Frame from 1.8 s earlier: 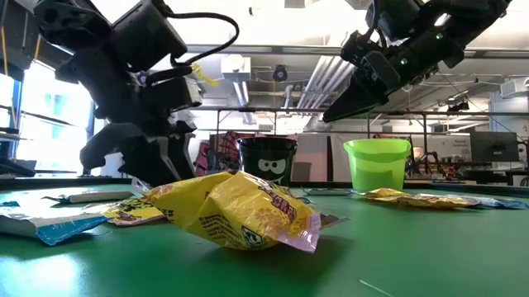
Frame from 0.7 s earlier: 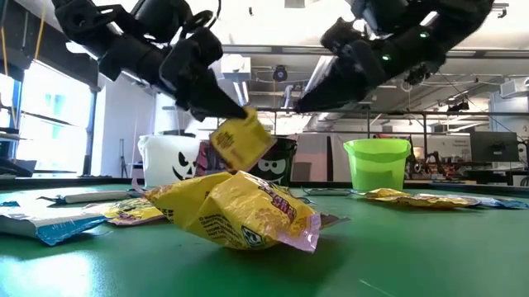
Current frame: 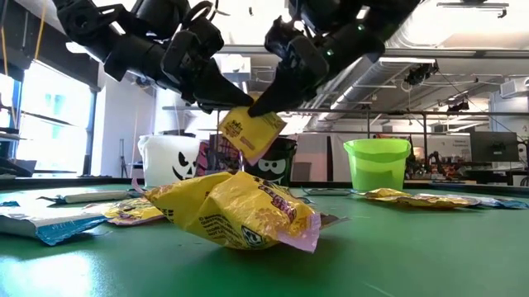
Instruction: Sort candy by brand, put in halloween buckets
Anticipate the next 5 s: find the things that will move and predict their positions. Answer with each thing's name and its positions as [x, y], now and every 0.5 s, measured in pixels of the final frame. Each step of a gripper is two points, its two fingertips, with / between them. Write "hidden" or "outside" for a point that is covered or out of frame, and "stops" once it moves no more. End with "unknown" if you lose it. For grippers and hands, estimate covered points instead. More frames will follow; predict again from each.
yellow candy packet: [252, 130] [299, 126] [346, 123] hidden hidden hidden hidden hidden hidden hidden hidden
robot's left gripper: [253, 103]/[253, 103] [254, 107]/[254, 104] [253, 109]/[254, 104] [252, 111]/[253, 107] [249, 118]/[249, 114] [244, 126]/[245, 122] [238, 136]/[240, 133] [228, 164]/[224, 165] [232, 178]/[219, 187] [234, 185]/[221, 198] [239, 201]/[237, 202]
robot's right gripper: [250, 114]/[250, 116] [273, 124]/[273, 124] [347, 104]/[347, 104] [368, 133]/[368, 133] [375, 141]/[379, 135] [359, 109]/[362, 107] [327, 112]/[327, 112] [319, 114]/[319, 114] [318, 111]/[318, 111] stops

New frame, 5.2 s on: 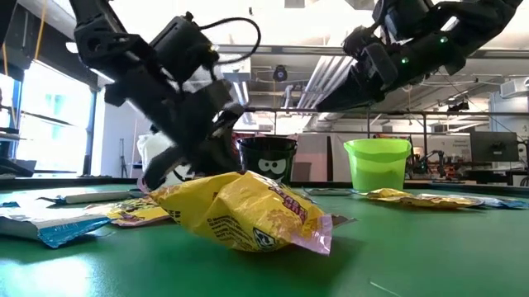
yellow candy packet: [274, 196] [279, 196] [279, 196] [277, 196] [277, 196] [276, 196] [276, 196] [276, 196] [274, 195] [274, 181] [273, 167]
robot's left gripper: [248, 181]/[248, 181] [275, 140]/[275, 140] [262, 158]/[261, 158] [255, 161]/[255, 161] [257, 155]/[257, 155] [263, 127]/[263, 127] [260, 137]/[260, 137] stops
robot's right gripper: [318, 108]/[318, 109] [315, 97]/[314, 102] [312, 163]/[308, 159] [295, 196]/[289, 180] [289, 186]/[289, 185] [307, 108]/[307, 108] [314, 109]/[314, 109] [299, 175]/[293, 167] [297, 194]/[294, 184] [295, 192]/[293, 189] [289, 181]/[289, 181]

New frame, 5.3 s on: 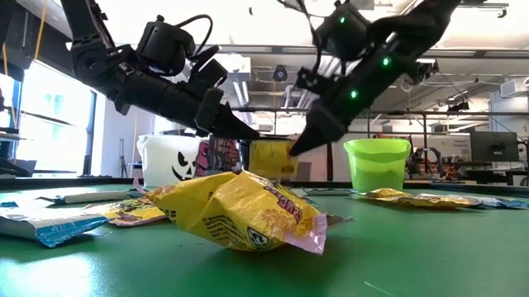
yellow candy packet: [273, 159] [315, 115] [348, 120] [359, 124] [372, 137] hidden hidden hidden hidden hidden hidden
robot's left gripper: [259, 138]/[259, 138] [259, 138]/[259, 138] [258, 137]/[258, 137] [256, 139]/[256, 139] [256, 139]/[256, 139] [256, 139]/[256, 139] [257, 139]/[257, 139] [259, 138]/[259, 138] [249, 166]/[249, 166] [248, 166]/[248, 168] [227, 183]/[226, 183]
robot's right gripper: [291, 154]/[291, 154] [326, 106]/[326, 106] [348, 101]/[348, 101] [360, 108]/[360, 108] [373, 120]/[373, 120] [371, 137]/[374, 136] [356, 108]/[365, 105] [337, 108]/[341, 111] [295, 137]/[298, 138] [286, 171]/[290, 170] [276, 168]/[276, 168]

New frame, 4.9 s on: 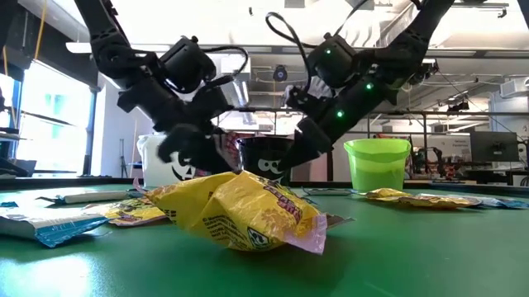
yellow candy packet: [132, 211] [132, 211] [132, 211] [136, 212] [144, 215] [148, 217] [153, 219] stops
white and blue candy bar: [91, 197] [91, 197] [91, 197] [85, 197] [71, 198] [76, 198] [89, 198] [100, 197] stops
robot's left gripper: [237, 181]/[237, 181] [166, 145]/[166, 145] [143, 165]/[134, 149] [140, 196]/[136, 179] [136, 207]/[130, 188] [146, 207]/[142, 187] [171, 199]/[169, 189] [178, 196]/[178, 196] [163, 177]/[161, 172] [164, 183]/[157, 155] [177, 201]/[174, 182]
robot's right gripper: [278, 170]/[278, 170] [275, 166]/[275, 166] [268, 158]/[268, 158] [266, 157]/[266, 157] [264, 155]/[265, 155] [264, 155]/[264, 155] [263, 151]/[263, 151] [263, 149]/[263, 149] [280, 146]/[280, 146] [289, 141]/[289, 141] [297, 139]/[296, 139]

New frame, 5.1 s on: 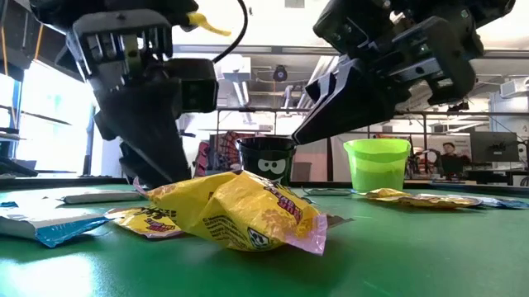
yellow candy packet: [154, 221] [157, 223] [177, 225] [206, 196] [234, 162] [254, 117] [266, 109] [268, 107] [269, 113] [287, 122] [329, 122]
puffy yellow candy packet: [263, 212] [266, 215] [281, 221] [286, 220] stops
robot's left gripper: [181, 202]/[179, 182] [168, 208]/[165, 186] [180, 221]/[176, 201] [195, 214]/[195, 214] [223, 144]/[223, 144] [241, 95]/[241, 95] [250, 87]/[250, 87] [256, 86]/[256, 84] [258, 99]/[259, 92] [252, 109]/[257, 100] [258, 99]/[259, 88]
robot's right gripper: [299, 138]/[298, 138] [300, 136]/[300, 136] [298, 134]/[298, 134] [296, 135]/[295, 135] [305, 125]/[303, 125] [276, 87]/[277, 100] [268, 78]/[268, 90] [267, 84]/[267, 84] [266, 92]/[266, 92] [279, 116]/[279, 116] [329, 109]/[329, 109]

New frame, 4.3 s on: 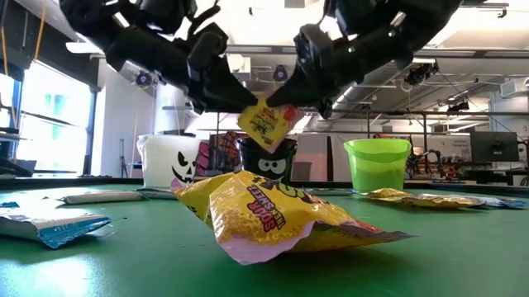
yellow candy packet: [270, 121] [312, 122] [354, 123] hidden hidden hidden hidden hidden hidden hidden hidden
yellow candy packet: [431, 201] [431, 201] [431, 201] [431, 201] [431, 201] [431, 201] [431, 201] [430, 201] [429, 201] [417, 195] [383, 166]
robot's left gripper: [253, 110]/[257, 102] [254, 107]/[259, 97] [264, 79]/[264, 66] [265, 77]/[265, 62] [264, 81]/[265, 67] [262, 87]/[264, 74] stops
robot's right gripper: [269, 105]/[269, 105] [303, 114]/[303, 114] [349, 106]/[349, 106] [377, 137]/[377, 137] [370, 144]/[378, 141] [336, 114]/[344, 116] [377, 103]/[371, 108] [423, 184]/[405, 169] [416, 209]/[401, 189] [405, 201]/[405, 200] [387, 125]/[387, 125]

